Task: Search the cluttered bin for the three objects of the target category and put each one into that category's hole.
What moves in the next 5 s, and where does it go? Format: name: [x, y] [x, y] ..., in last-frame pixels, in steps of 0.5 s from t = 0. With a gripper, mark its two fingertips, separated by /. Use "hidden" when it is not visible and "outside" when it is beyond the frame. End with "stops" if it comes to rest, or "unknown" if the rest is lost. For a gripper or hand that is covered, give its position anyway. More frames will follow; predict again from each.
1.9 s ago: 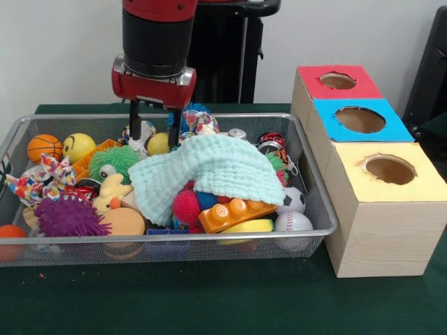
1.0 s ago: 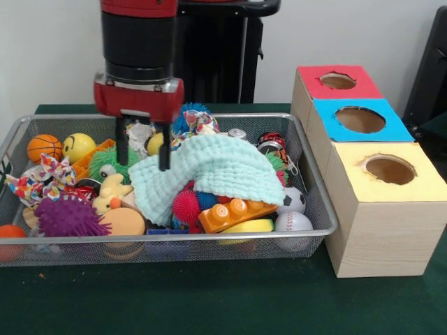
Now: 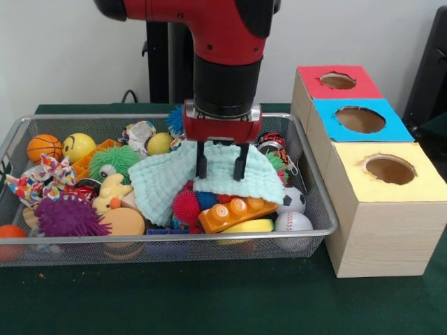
mint green cloth: [203, 175] [189, 175] [181, 175] [168, 169] [144, 155] [113, 147] [104, 145] [102, 145] [123, 151] [146, 156] [173, 156]
multicolored spiky caterpillar toy: [204, 201] [197, 193] [191, 189] [169, 185] [133, 168] [85, 159] [70, 158] [67, 160] [106, 165] [160, 173] [210, 173]
colorful patterned scrunchie: [42, 181] [39, 181] [38, 181] [35, 183] stops
orange four-stud brick: [238, 212] [229, 207] [220, 207] [218, 209] [221, 211] stops
cream cloth: hidden hidden hidden hidden [183, 158] [169, 163] [166, 164] [166, 164] [166, 167] [169, 172] [175, 175]
crushed red and black can: [82, 195] [79, 194] [78, 194] [75, 194] [71, 194] hidden hidden hidden [68, 194] stops
crushed silver can: hidden hidden hidden hidden hidden [117, 170] [113, 170] [111, 170] hidden hidden [136, 186]
yellow plush duck: [111, 195] [109, 195] [109, 195] [106, 196] [101, 196] [98, 196] [98, 196] stops
robot gripper: [201, 178]/[238, 180] [200, 187]/[220, 189] [194, 187]/[210, 189] [173, 173]/[189, 175] [133, 151]/[149, 154] [89, 138]/[105, 141] [75, 134]/[92, 137] [72, 134]/[89, 137] [110, 141]/[127, 143] [161, 149]/[178, 150] [209, 149]/[225, 149]

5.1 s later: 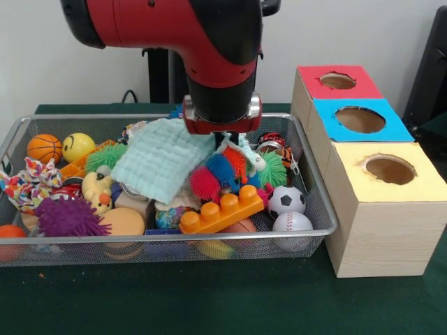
mint green cloth: [179, 156] [198, 160] [201, 161] [178, 164] [147, 163] [141, 161] [141, 161] [141, 161] [140, 161] [140, 161] [146, 159]
multicolored spiky caterpillar toy: [219, 173] [247, 181] [253, 187] stops
purple spiky toy: [70, 221] [70, 221] [70, 221] [70, 221] [70, 221] [70, 221] [70, 221] [67, 225] [58, 228] [55, 223] [74, 210]
orange four-stud brick: [221, 211] [228, 214] [230, 224] [230, 229] stops
crushed red and black can: [68, 194] [68, 194] [68, 194] [68, 194] [68, 194] [68, 194] [67, 194] [63, 197] [60, 200] [65, 198] [71, 195]
crushed clear plastic bottle: [43, 239] [43, 239] [43, 239] [43, 239] [43, 239] [43, 239] [43, 240] [42, 241] [35, 242] [31, 236] [28, 227]
crushed silver can: [136, 186] [153, 188] [158, 190] [155, 195] [161, 194] [163, 193] stops
yellow plush duck: [97, 193] [97, 193] [97, 193] [97, 193] [97, 193] [97, 193] [97, 193] [95, 195] [91, 202] stops
robot gripper: [219, 149]/[235, 149] [243, 150]/[272, 148] [241, 147]/[276, 145] [180, 143]/[217, 144] [96, 136]/[134, 142] [55, 133]/[93, 140] [50, 163]/[88, 169] [33, 213]/[73, 218] [26, 222]/[63, 225] [33, 210]/[50, 212] [64, 189]/[80, 191]

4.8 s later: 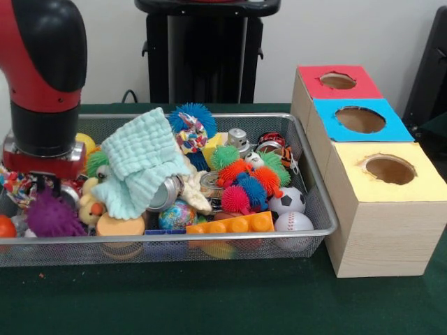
mint green cloth: [140, 161] [156, 155] [172, 157] [175, 157] [163, 151] [153, 149] stops
purple spiky toy: [53, 218] [105, 198] [161, 197] [166, 199] [148, 199] [144, 198] stops
colorful patterned scrunchie: [25, 184] [33, 177] [37, 176] [37, 177] [37, 177] [37, 177] [38, 180] [32, 187] [26, 190] [22, 200] [20, 204]
crushed red and black can: [67, 195] [76, 195] [78, 209] [77, 213] stops
crushed clear plastic bottle: [29, 229] [28, 223] [28, 222] [28, 222] [28, 222] [28, 222] [28, 222] [26, 218] stops
crushed silver can: [163, 193] [171, 189] [203, 174] [213, 173] [210, 175] stops
yellow plush duck: [92, 201] hidden [124, 185] [116, 190] [111, 191] stops
robot gripper: [40, 199]/[57, 201] [100, 174]/[116, 175] [144, 172]/[177, 170] [154, 168]/[192, 167] [109, 162]/[146, 163] [61, 157]/[97, 161] [41, 176]/[76, 180] [27, 196]/[63, 200] [17, 204]/[55, 207] [13, 212]/[45, 216] [12, 216]/[35, 219]

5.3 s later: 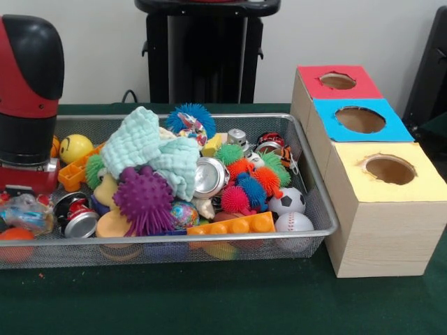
mint green cloth: [152, 150] [152, 150] [157, 150] [169, 149] [170, 148] [162, 154] [143, 169] stops
purple spiky toy: [144, 200] [144, 200] [144, 200] [145, 200] [145, 200] [144, 203] [139, 212] stops
colorful patterned scrunchie: [20, 205] [28, 208] [49, 189] [87, 143] [128, 98] [143, 121] stops
cream cloth: [182, 171] [182, 171] [182, 171] [182, 171] [182, 171] [179, 170] [170, 166] stops
crushed red and black can: [76, 215] [88, 212] [87, 210] [78, 209] stops
crushed clear plastic bottle: [27, 214] [52, 229] [54, 233] stops
robot gripper: [13, 218]/[29, 220] [34, 218]/[49, 220] [67, 195]/[82, 196] [108, 149]/[123, 149] [137, 103]/[156, 102] [99, 146]/[139, 146] [52, 196]/[93, 199] [30, 199]/[73, 203] [2, 216]/[45, 221] [1, 225]/[36, 232] [12, 227]/[55, 232]

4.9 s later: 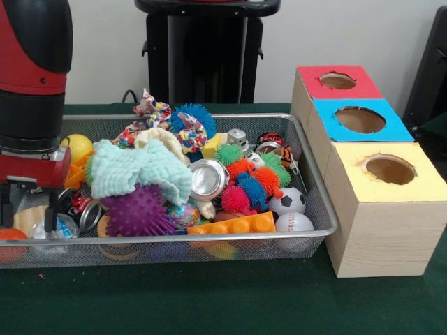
purple spiky toy: [138, 211] [138, 211] [138, 211] [141, 210] [139, 208] [140, 207] [143, 207] [147, 208] stops
crushed clear plastic bottle: [54, 234] [54, 234] [54, 234] [54, 234] [54, 234] [54, 234] [54, 234] [59, 239] [59, 239] [65, 239] [68, 239]
robot gripper: [7, 228]/[50, 232] [30, 225]/[73, 229] [50, 224]/[93, 226] [66, 221]/[106, 222] [58, 214]/[97, 218] [36, 205]/[75, 210] [17, 211]/[57, 216] [19, 216]/[56, 221] [18, 217]/[55, 221] [8, 228]/[48, 232] [9, 234]/[51, 238]

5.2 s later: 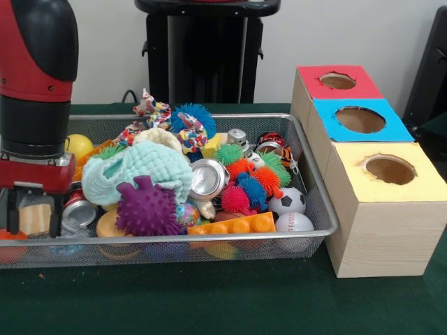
mint green cloth: [138, 172] [141, 172] [145, 174] [148, 174] [148, 174] [142, 174] [138, 174] [138, 174] [138, 174] [139, 174] [142, 174]
crushed clear plastic bottle: [68, 239] [71, 239] [72, 239] [84, 241] [86, 241] [85, 239] stops
robot gripper: [13, 234]/[55, 237] [46, 224]/[85, 227] [53, 233]/[92, 234] [71, 235]/[90, 236] [73, 234]/[88, 235] [60, 222]/[75, 223] [42, 207]/[63, 209] [26, 200]/[68, 204] [32, 205]/[73, 210] [45, 208]/[84, 212] [53, 209]/[92, 211]

